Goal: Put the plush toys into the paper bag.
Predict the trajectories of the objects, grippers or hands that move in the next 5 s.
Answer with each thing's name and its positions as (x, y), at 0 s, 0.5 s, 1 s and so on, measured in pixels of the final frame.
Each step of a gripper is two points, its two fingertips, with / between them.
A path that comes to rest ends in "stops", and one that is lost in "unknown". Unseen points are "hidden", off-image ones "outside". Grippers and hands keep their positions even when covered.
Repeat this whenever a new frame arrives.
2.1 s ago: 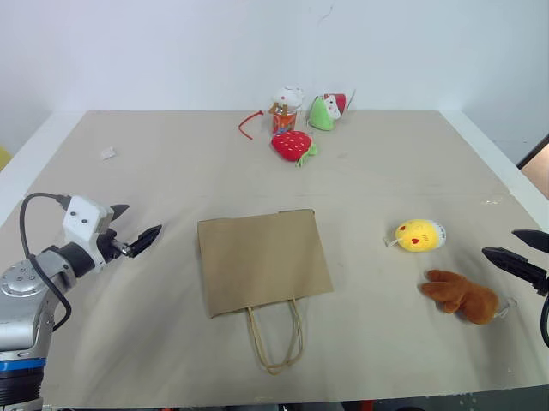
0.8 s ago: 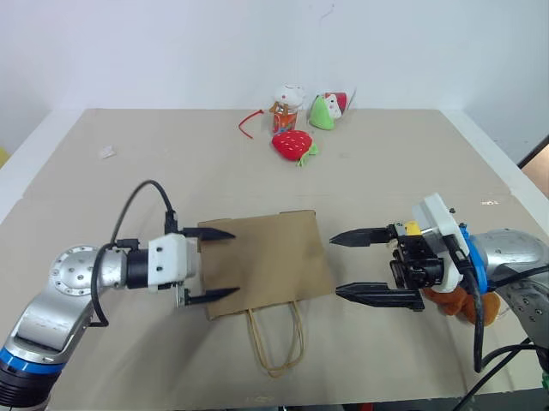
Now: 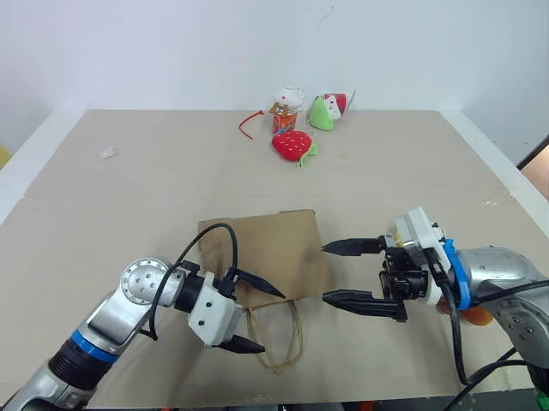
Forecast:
brown paper bag: (263, 262) (263, 260) (262, 235) (263, 213) (265, 211) (269, 211) (271, 216) (272, 216) (272, 214) (272, 212) (273, 209)
left gripper: (286, 297)/(266, 349) (284, 312)/(275, 332) (284, 272)/(281, 277) (286, 218)/(284, 222) (288, 200)/(287, 204) (292, 191)/(292, 195) (286, 168)/(287, 173) (295, 157)/(296, 162) (308, 155)/(309, 160) (297, 159)/(298, 164) (292, 174)/(293, 179)
right gripper: (321, 248)/(322, 297) (322, 245)/(320, 292) (324, 237)/(320, 283) (328, 237)/(323, 264) (312, 233)/(308, 242) (278, 217)/(277, 222) (272, 236)/(270, 240) (270, 241)/(267, 245) (267, 240)/(265, 244) (285, 235)/(280, 241) (333, 231)/(321, 242)

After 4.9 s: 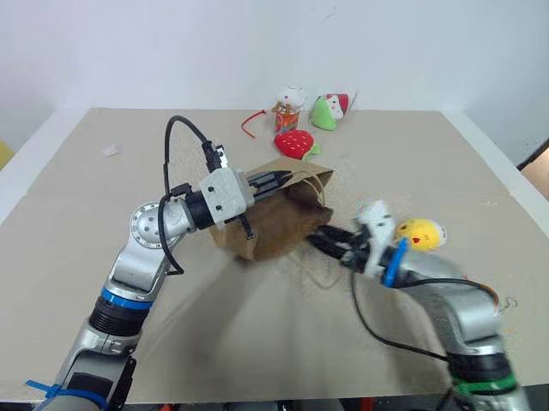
brown plush toy: (461, 296) (461, 296) (465, 294) (386, 259) (306, 225) (285, 226) (269, 228) (260, 226) (260, 227) (261, 228) (264, 227)
yellow and white plush toy: (419, 235) (419, 235) (419, 235) (419, 235) (419, 235) (419, 235) (419, 235) (419, 235) (421, 235) (406, 235) (317, 233)
left gripper: (292, 172)/(293, 176) (296, 187)/(296, 193) (297, 188)/(297, 193) (296, 182)/(296, 188) (296, 176)/(295, 182) (296, 174)/(297, 180) (297, 174)/(298, 179) stops
right gripper: (316, 228)/(306, 237) (446, 251)/(419, 273) (461, 279)/(441, 296) (381, 247)/(367, 262) (300, 214)/(293, 228) (282, 209)/(270, 225) (270, 201)/(250, 221) (353, 202)/(331, 226) (422, 203)/(396, 217) (403, 227)/(390, 234) (317, 222)/(305, 235)

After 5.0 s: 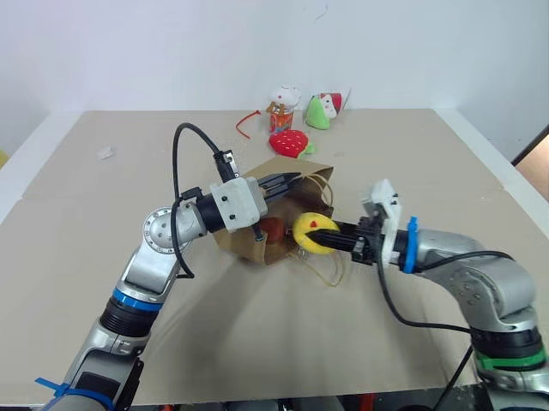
brown paper bag: (273, 210) (273, 209) (274, 210) (274, 210) (274, 210) (274, 210) (298, 190) (298, 202) (291, 199) (288, 199) (287, 197)
brown plush toy: (264, 227) (265, 228) (263, 229) (263, 229) (262, 229) (261, 228) (302, 215) (299, 223) (293, 213) (290, 211) (288, 211)
yellow and white plush toy: (317, 233) (286, 210) (298, 214) (298, 216) (299, 218) (298, 217) (306, 176) (312, 196) (297, 188) (293, 186) (289, 186)
left gripper: (301, 173)/(302, 178) (302, 171)/(303, 176) (302, 171)/(303, 176) (301, 172)/(302, 177) (301, 172)/(302, 178) (300, 173)/(300, 178) (298, 146)/(300, 152) (290, 149)/(293, 153) (265, 143)/(288, 174) (256, 153)/(282, 183) (244, 179)/(272, 210)
right gripper: (317, 222)/(305, 235) (287, 193)/(275, 211) (307, 196)/(289, 223) (315, 216)/(302, 234) (322, 235)/(315, 246) (329, 247)/(325, 252) (371, 177)/(368, 182) (365, 179)/(362, 184) (380, 135)/(357, 160) (419, 168)/(394, 194) (314, 211)/(309, 220)

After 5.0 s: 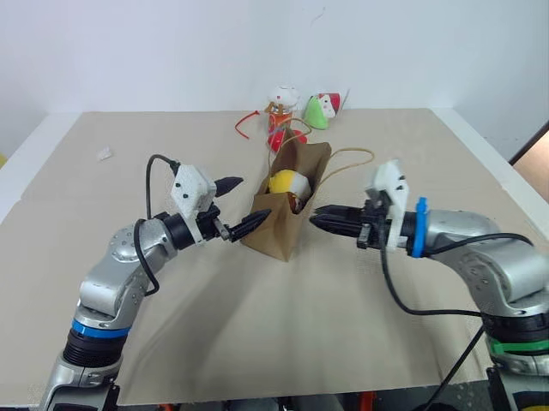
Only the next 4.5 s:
brown paper bag: (287, 197) (282, 196) (284, 195) (287, 196) (285, 195) (286, 201) (288, 216) (293, 246) (293, 271) (289, 274)
yellow and white plush toy: (289, 186) (285, 184) (286, 184) (288, 184) (285, 183) hidden hidden hidden (311, 262) (308, 265)
left gripper: (244, 179)/(272, 210) (258, 192)/(285, 228) (253, 183)/(284, 211) (258, 186)/(287, 211) (262, 189)/(281, 204) (263, 197)/(269, 202) (256, 205)/(260, 210) (252, 225)/(255, 230) (250, 247)/(251, 252) (245, 212)/(238, 264)
right gripper: (314, 211)/(309, 220) (286, 213)/(281, 223) (274, 211)/(271, 219) (277, 214)/(274, 223) (278, 214)/(274, 223) (314, 199)/(306, 214) (373, 176)/(359, 201) (392, 171)/(383, 212) (382, 176)/(378, 220) (371, 170)/(367, 215)

